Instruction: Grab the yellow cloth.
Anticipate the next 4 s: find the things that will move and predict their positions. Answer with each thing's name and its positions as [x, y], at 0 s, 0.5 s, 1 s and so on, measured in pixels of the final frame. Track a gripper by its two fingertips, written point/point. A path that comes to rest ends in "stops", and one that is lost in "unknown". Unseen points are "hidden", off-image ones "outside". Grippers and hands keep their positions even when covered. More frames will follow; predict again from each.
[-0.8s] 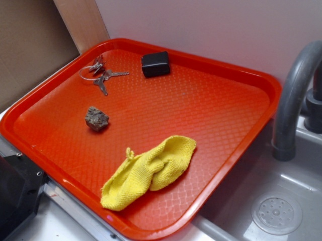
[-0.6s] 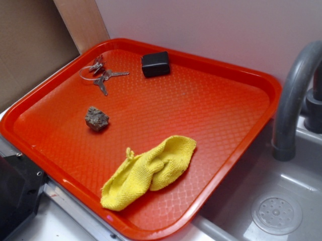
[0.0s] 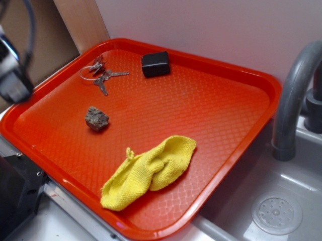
yellow cloth: [148, 172] [148, 172] [149, 173] [147, 174] [147, 174] [148, 174] [132, 162] [88, 118] [38, 59]
black robot gripper: [23, 99]/[0, 68] [96, 183]/[53, 153] [122, 197]/[98, 174] [120, 197]/[100, 180] [122, 199]/[105, 184] [128, 200]/[111, 185] [112, 182]/[96, 169] [64, 127]/[49, 117] [7, 61]/[0, 54]

